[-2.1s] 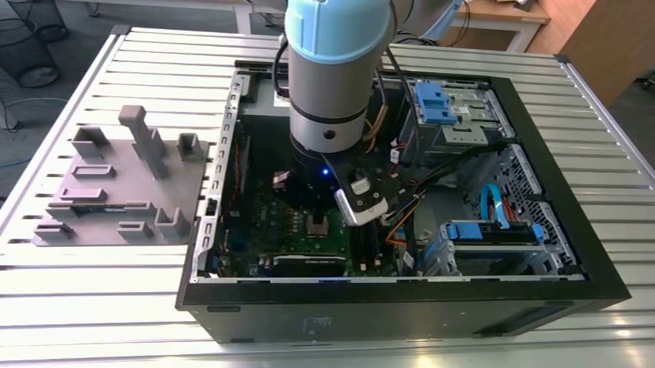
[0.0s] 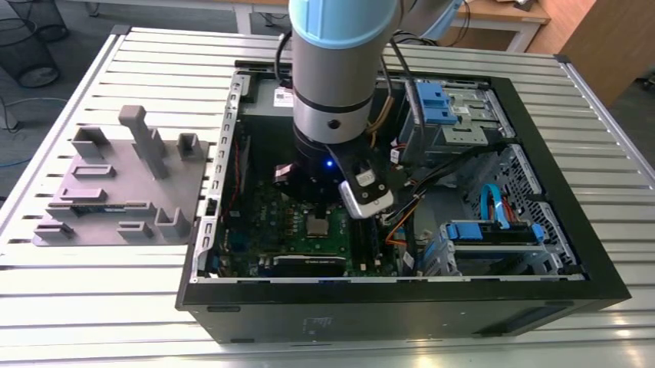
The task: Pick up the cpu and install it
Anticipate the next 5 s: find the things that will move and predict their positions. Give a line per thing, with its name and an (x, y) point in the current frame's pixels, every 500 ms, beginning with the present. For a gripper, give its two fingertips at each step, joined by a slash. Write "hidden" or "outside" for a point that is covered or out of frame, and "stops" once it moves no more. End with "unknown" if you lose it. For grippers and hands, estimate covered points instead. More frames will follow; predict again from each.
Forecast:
gripper: (326, 222)/(326, 222) (331, 221)/(331, 221) (338, 221)/(338, 221) (344, 219)/(343, 219) (345, 219)/(344, 219) (344, 219)/(344, 219) (345, 219)/(345, 219) (347, 218)/(347, 218) stops

